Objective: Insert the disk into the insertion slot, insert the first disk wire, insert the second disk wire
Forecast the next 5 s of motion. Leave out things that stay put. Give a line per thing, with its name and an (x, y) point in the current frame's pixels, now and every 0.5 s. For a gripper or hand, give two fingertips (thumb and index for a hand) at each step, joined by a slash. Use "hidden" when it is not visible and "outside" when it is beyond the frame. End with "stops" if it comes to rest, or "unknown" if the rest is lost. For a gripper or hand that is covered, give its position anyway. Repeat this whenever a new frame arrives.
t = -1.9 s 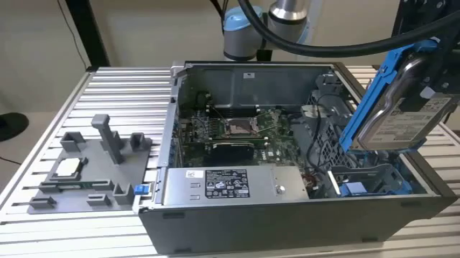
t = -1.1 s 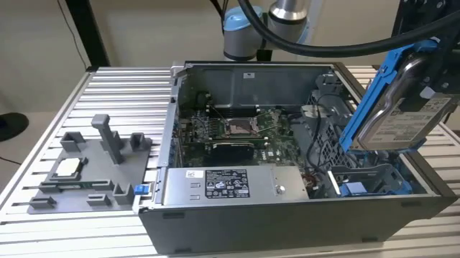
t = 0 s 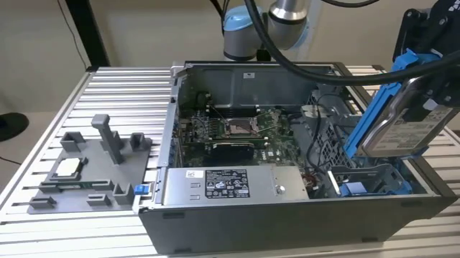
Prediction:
hard disk in blue caddy: (402, 110) (399, 116) (396, 122) (392, 127) (389, 131) (385, 136) (383, 141) (380, 146) (377, 150) (372, 160) (366, 171)
gripper: (403, 110)/(403, 110) (400, 116)/(400, 116) (397, 121)/(397, 121) (394, 126)/(394, 126) (389, 130)/(389, 130) (386, 134)/(386, 134) (383, 138)/(383, 138) (381, 142)/(381, 142) (378, 146)/(378, 146) (375, 150)/(375, 150) (364, 126)/(397, 170)

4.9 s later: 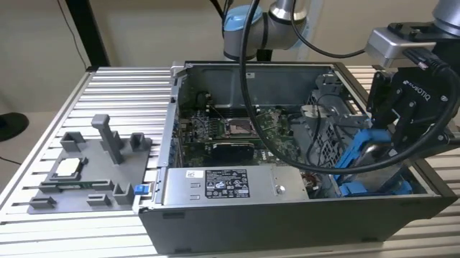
hard disk in blue caddy: (367, 169) (361, 181) (357, 188) stops
human hand: outside outside outside outside outside outside (404, 232)/(367, 202) (346, 245)/(300, 199) outside outside outside
gripper: (372, 145)/(380, 156) (365, 124)/(398, 168) (369, 118)/(404, 161) (371, 112)/(407, 156) (369, 108)/(403, 149) (369, 106)/(403, 147) (366, 101)/(398, 139) (362, 94)/(392, 129) (362, 92)/(392, 127) stops

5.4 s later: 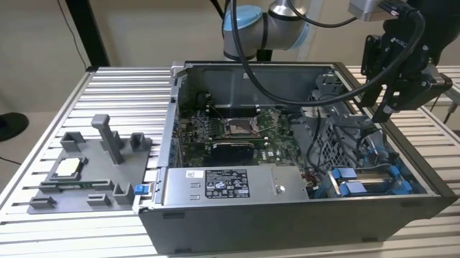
gripper: (361, 91)/(391, 125) (361, 91)/(391, 125) (360, 91)/(389, 126) (357, 91)/(386, 126) (357, 91)/(386, 126) (357, 92)/(387, 126) (357, 92)/(386, 126) (355, 93)/(384, 128) (356, 96)/(384, 132) (354, 100)/(383, 135) (354, 103)/(383, 138)

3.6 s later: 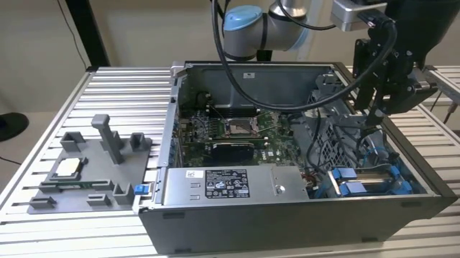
gripper: (355, 93)/(383, 128) (355, 97)/(384, 132) (354, 101)/(382, 136) (354, 103)/(383, 138) (354, 104)/(383, 139) (354, 104)/(384, 139) (354, 104)/(384, 140) (365, 127)/(365, 127) stops

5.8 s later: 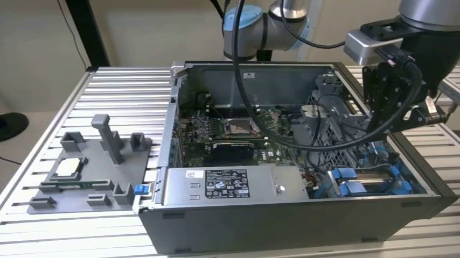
gripper: (374, 135)/(374, 135) (377, 139)/(377, 139) (379, 141)/(379, 141) (379, 142)/(379, 142) (379, 142)/(379, 142) (379, 142)/(379, 142) (377, 145)/(377, 145) (375, 148)/(375, 148) (376, 153)/(376, 153) (379, 154)/(379, 154) (380, 154)/(380, 154)

